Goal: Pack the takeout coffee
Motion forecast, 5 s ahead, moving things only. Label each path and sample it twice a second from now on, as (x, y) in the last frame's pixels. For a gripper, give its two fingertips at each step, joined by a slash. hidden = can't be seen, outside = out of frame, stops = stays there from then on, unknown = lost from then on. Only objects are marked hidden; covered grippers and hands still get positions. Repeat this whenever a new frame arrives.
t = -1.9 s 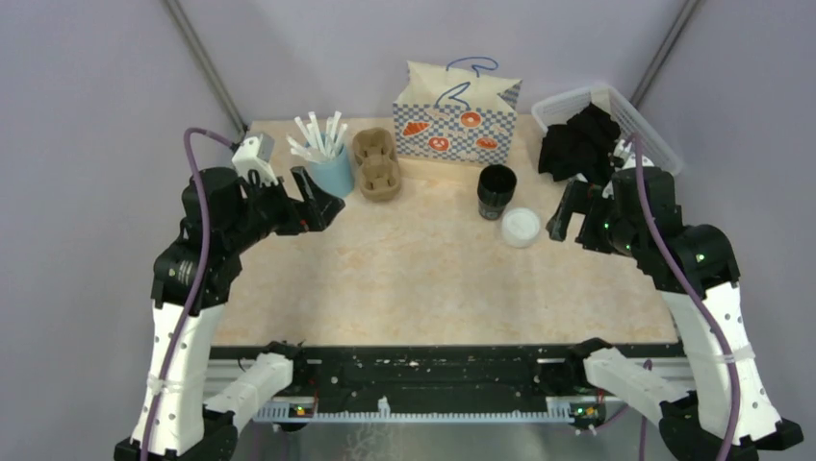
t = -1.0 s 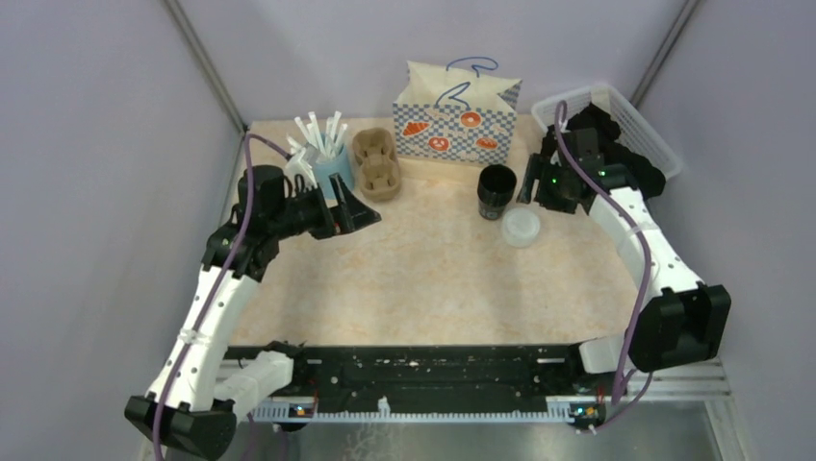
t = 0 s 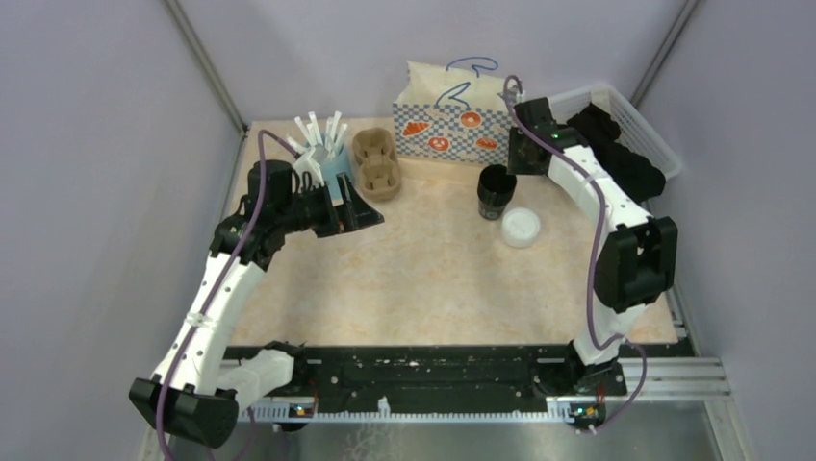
dark coffee cup: (496, 190) (496, 190) (497, 187) (498, 183) (502, 167) (476, 226) (449, 287) (449, 289) (441, 294) stops
robot's right gripper: (513, 171)/(525, 171) (513, 174)/(518, 174) (516, 174)/(517, 174) (517, 172)/(518, 172) (525, 158)/(525, 158) (470, 214)/(470, 214) (461, 279)/(461, 279) (457, 277)/(471, 271) (533, 221)/(550, 224) (537, 231)/(544, 232) (540, 226)/(542, 226)

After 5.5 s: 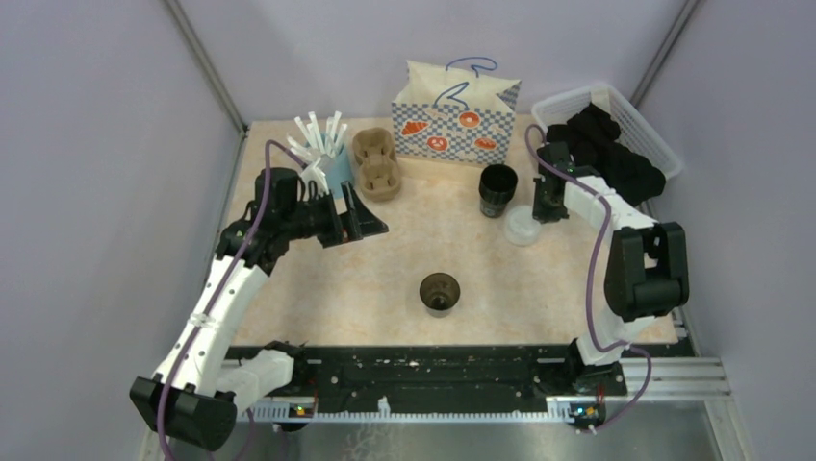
white plastic lid: (523, 223) (524, 224) (524, 224) (523, 223) (522, 221) (519, 219) (501, 223) (460, 238) (443, 244) (428, 249) (426, 245)
robot's left gripper: (363, 235)/(387, 227) (365, 234)/(388, 226) (366, 234)/(389, 226) (366, 234)/(389, 226) (367, 234)/(390, 226) (367, 235)/(390, 226) (370, 236)/(392, 229) (399, 245)/(418, 241) (406, 246)/(419, 246) (399, 249)/(409, 249) (405, 250)/(407, 250)
robot's right gripper: (543, 221)/(544, 221) (543, 223)/(547, 223) (543, 224)/(546, 224) (544, 222)/(544, 222) (542, 221)/(542, 221) (544, 216)/(544, 216) (551, 221)/(552, 221) (481, 232)/(482, 232) (449, 239)/(449, 239) stops

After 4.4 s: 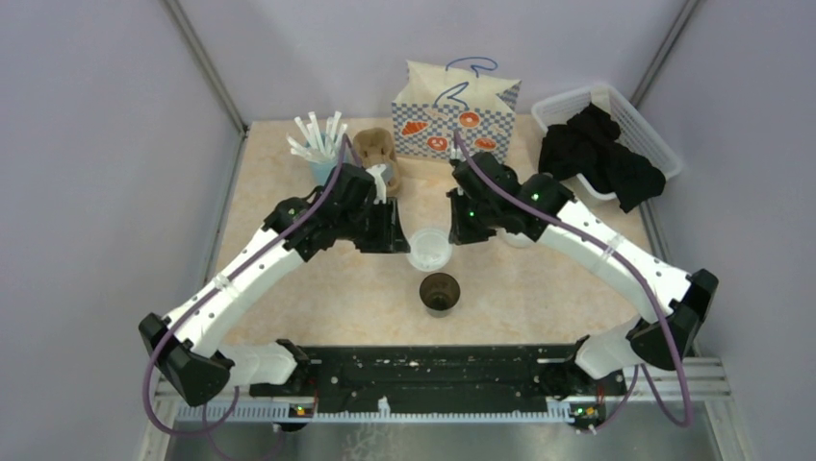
white plastic lid: (428, 250) (427, 246) (426, 245) (416, 229) (406, 216) (404, 213) (403, 213) (404, 213) (409, 220) (432, 253) (452, 282)
robot's left gripper: (398, 249)/(409, 249) (405, 250)/(407, 250) (407, 246)/(407, 246) (409, 235)/(409, 235) (408, 222)/(408, 222) (407, 221)/(407, 221) (407, 221)/(407, 221) (407, 220)/(407, 220) (408, 222)/(407, 221) (395, 262)/(401, 253) (395, 276)/(405, 263)
robot's right gripper: (451, 239)/(451, 239) (449, 235)/(449, 235) (438, 231)/(453, 228) (441, 196)/(457, 197) (413, 220)/(419, 217) (411, 223)/(415, 219) (409, 221)/(413, 219) (406, 220)/(409, 219) (406, 219)/(410, 219) (439, 238)/(454, 239) (444, 289)/(468, 282)

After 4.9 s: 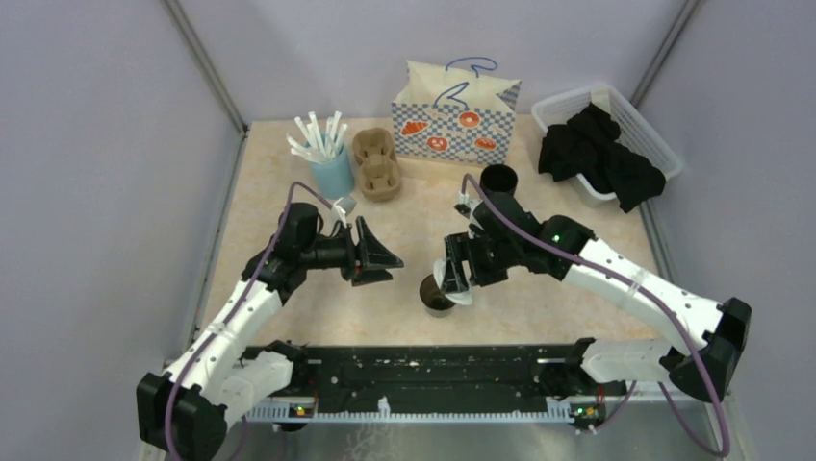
white plastic lid: (453, 281) (448, 282) (443, 283) (439, 281) (435, 280) (438, 259) (442, 241) (442, 239) (443, 236) stops
robot's left gripper: (393, 275)/(403, 263) (415, 284)/(422, 271) (428, 273)/(431, 267) (430, 270)/(431, 268) (431, 267)/(431, 267) (429, 250)/(429, 250) (429, 231)/(429, 231) stops
robot's right gripper: (444, 289)/(468, 283) (438, 290)/(462, 280) (434, 290)/(458, 280) (433, 289)/(457, 279) (433, 284)/(463, 276) (453, 252)/(462, 261) (457, 238)/(454, 244) (457, 238)/(454, 246) (456, 238)/(450, 246) (459, 236)/(454, 241) (462, 232)/(459, 235)

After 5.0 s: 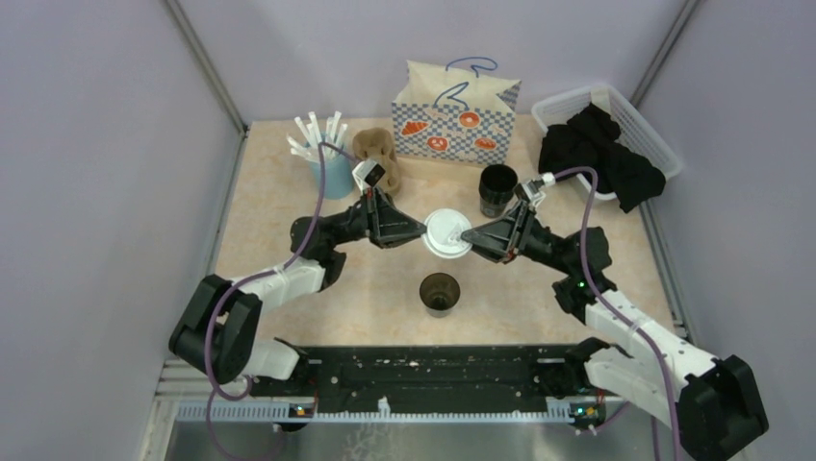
white plastic lid: (447, 233) (444, 245) (442, 263) (441, 285) (439, 288) (439, 287) (440, 288) (438, 292) (436, 296) (422, 324) (414, 343)
robot's left gripper: (428, 228)/(426, 227) (426, 246)/(423, 240) (398, 267)/(404, 252) (395, 287)/(410, 272) (401, 295)/(417, 281) (404, 295)/(420, 282) (406, 294)/(422, 282) (410, 297)/(426, 285) (412, 299)/(429, 288) (412, 300)/(431, 290) (399, 306)/(419, 300)
robot's right gripper: (462, 232)/(459, 235) (461, 234)/(459, 237) (454, 255)/(454, 258) (448, 273)/(450, 275) (444, 277)/(446, 279) (444, 276)/(446, 278) (444, 277)/(447, 279) (446, 278)/(449, 281) (450, 284)/(455, 288) (452, 276)/(462, 280) (451, 282)/(470, 277)

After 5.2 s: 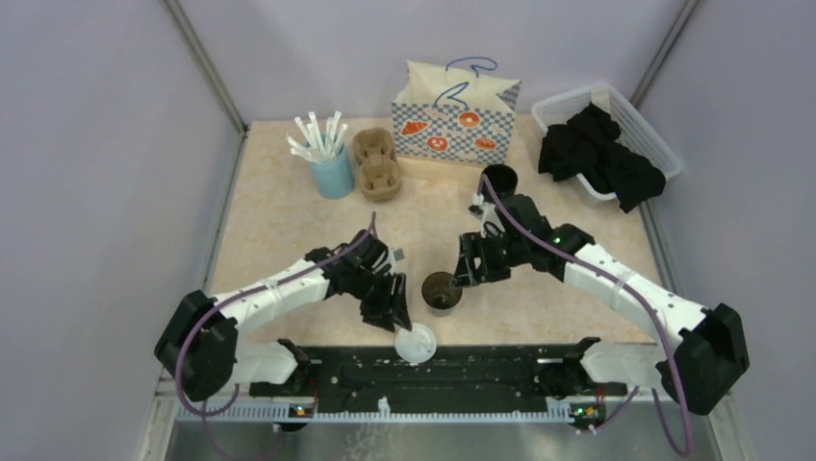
white plastic lid: (414, 343) (414, 343) (414, 338) (423, 263) (424, 250) stops
robot's left gripper: (395, 329)/(411, 328) (394, 340)/(400, 340) (397, 338)/(397, 338) (412, 270)/(412, 270) (413, 231)/(413, 231) stops
robot's right gripper: (451, 285)/(470, 281) (455, 287)/(474, 283) (454, 286)/(474, 283) (438, 230)/(449, 233) (434, 211)/(437, 222) (432, 232)/(437, 244) (427, 237)/(431, 250) (423, 236)/(429, 250) (421, 235)/(425, 251) (422, 236)/(424, 254) (430, 228)/(429, 247)

